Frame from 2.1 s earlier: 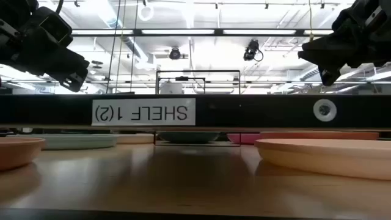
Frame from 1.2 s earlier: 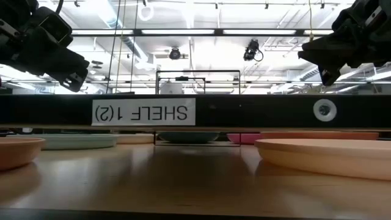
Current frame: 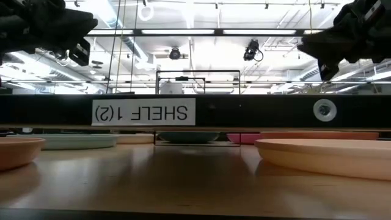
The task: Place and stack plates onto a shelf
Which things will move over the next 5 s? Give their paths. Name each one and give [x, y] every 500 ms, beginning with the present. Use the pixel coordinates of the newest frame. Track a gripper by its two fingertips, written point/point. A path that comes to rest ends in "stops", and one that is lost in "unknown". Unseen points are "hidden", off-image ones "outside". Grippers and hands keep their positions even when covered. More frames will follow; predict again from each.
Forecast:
red plate: [319, 138] [319, 138] [319, 138] [319, 138] [322, 137] [330, 135] [304, 96] [238, 77] [194, 70] hidden hidden
robot's left gripper: [100, 29]/[95, 25] [104, 28]/[100, 24] [111, 33]/[109, 30] [111, 33]/[109, 30] [111, 33]/[109, 30] [111, 33]/[109, 30] [111, 33]/[109, 30] [111, 37]/[109, 33] [111, 59]/[109, 56] [112, 63]/[111, 60] [112, 78]/[112, 73]
robot's right gripper: [299, 39]/[296, 45] [283, 54]/[284, 58] [282, 95]/[282, 96] [344, 121]/[332, 118] [370, 142]/[352, 136] [370, 140]/[370, 140] [337, 89]/[337, 89] [248, 46]/[248, 46] [233, 101]/[232, 100] [236, 120]/[233, 118] [240, 107]/[230, 100]

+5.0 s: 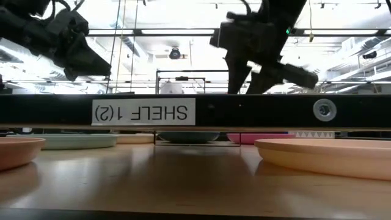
light green plate: [62, 142] [62, 142] [62, 142] [62, 142] [86, 117] [125, 34] [155, 23] [143, 29] [144, 64] [158, 86] [158, 86]
robot's left gripper: [112, 78]/[112, 73] [93, 106]/[90, 98] [62, 131]/[54, 128] [57, 150]/[48, 153] [57, 111]/[55, 111] [86, 26]/[84, 25] [78, 52]/[74, 53] [44, 58]/[36, 59] [42, 96]/[32, 98] [74, 91]/[42, 96] [60, 83]/[29, 79]
robot's right gripper: [240, 107]/[230, 100] [263, 71]/[256, 66] [265, 61]/[261, 57] [262, 60]/[258, 56] [264, 60]/[259, 57] [274, 64]/[270, 61] [280, 64]/[276, 61] [276, 62]/[272, 59] [274, 61]/[270, 58] [270, 59]/[266, 57] [275, 54]/[270, 52]

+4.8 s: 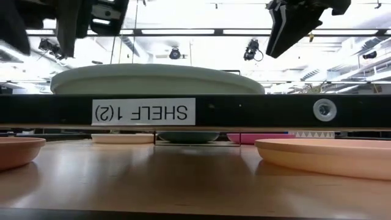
orange plate: [6, 153] [6, 153] [6, 153] [6, 153] [4, 142] [1, 132] [69, 36] [118, 20] [142, 43] [157, 65] [157, 65]
robot's left gripper: [75, 66]/[36, 64] [39, 117]/[24, 117] [20, 137]/[4, 138] [17, 140]/[2, 141] [9, 159]/outside outside [84, 60]/[83, 59] [131, 78]/[131, 77] [136, 87]/[137, 85] [127, 87]/[124, 79] [98, 94]/[93, 92]
robot's right gripper: [273, 57]/[269, 55] [275, 50]/[270, 49] [274, 46]/[269, 44] [274, 45]/[269, 44] [274, 45]/[269, 43] [274, 44]/[269, 43] [273, 44]/[268, 43] [274, 44]/[269, 43] [274, 44]/[269, 43] [274, 44]/[270, 43] [263, 37]/[257, 40]

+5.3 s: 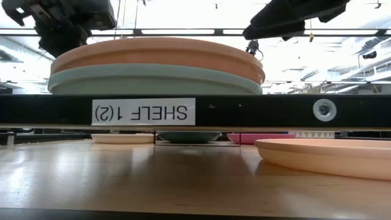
orange plate: [157, 65] [156, 69] [155, 75] stops
pale peach plate: [123, 139] [123, 139] [123, 139] [123, 139] [123, 139] [116, 133] [122, 100] [152, 28] [145, 9] [138, 21] [141, 65]
robot's left gripper: [98, 92]/[95, 90] [109, 98]/[108, 96] [114, 108]/[114, 108] [117, 126]/[117, 128] [118, 141]/[117, 145] [116, 144]/[116, 144] [115, 100]/[115, 100] [140, 13]/[140, 12] outside outside [67, 41]/[38, 37]
robot's right gripper: [250, 28]/[244, 38] [247, 59]/[239, 66] [240, 59]/[232, 64] [278, 25]/[268, 33] [290, 50]/[280, 53] [290, 51]/[280, 55] [292, 47]/[282, 51] [291, 39]/[283, 43] [295, 37]/[288, 40] stops

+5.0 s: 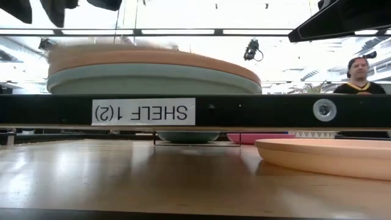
light green plate: [155, 86] [153, 86] [147, 85] stops
orange plate: [155, 75] [153, 75] [148, 74] stops
pale peach plate: [141, 65] [151, 69] [149, 64] stops
robot's left gripper: [67, 41]/[38, 37] [100, 66]/[79, 63] [109, 65]/[92, 61] [88, 70]/[76, 65] [92, 71]/[81, 69] [110, 97]/[104, 98] [137, 109]/[137, 111] [156, 122]/[156, 124] [161, 131]/[157, 134] [160, 132]/[154, 135] [156, 141]/[155, 142]
robot's right gripper: [297, 36]/[289, 40] [298, 36]/[289, 40] [298, 35]/[289, 40] [273, 49]/[266, 54] [232, 71]/[228, 72] [264, 12]/[259, 18] [260, 14]/[258, 17] [252, 21]/[252, 23] [254, 27]/[253, 29] [254, 30]/[253, 32] [253, 30]/[252, 33]

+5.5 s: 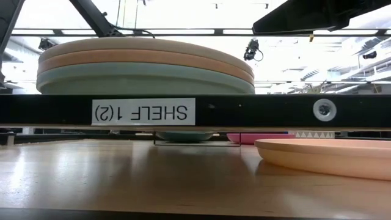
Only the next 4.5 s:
dark green plate: [183, 134] [181, 134] [177, 135] [174, 133] hidden [175, 15] hidden hidden hidden hidden
robot's left gripper: [158, 132]/[157, 132] [152, 130]/[152, 130] [155, 128]/[149, 131] [152, 137]/[147, 140] [148, 120]/[147, 120] [154, 49]/[153, 49] [124, 10]/[123, 11] [135, 86]/[134, 86] [148, 97]/[143, 100] [152, 86]/[142, 90]
robot's right gripper: [253, 30]/[252, 33] [253, 30]/[252, 33] [254, 30]/[253, 33] [254, 29]/[253, 33] [254, 29]/[253, 33] [255, 29]/[253, 33] [278, 13]/[276, 16] [282, 10]/[280, 13] [292, 3]/[288, 7] [300, 17]/[293, 22]

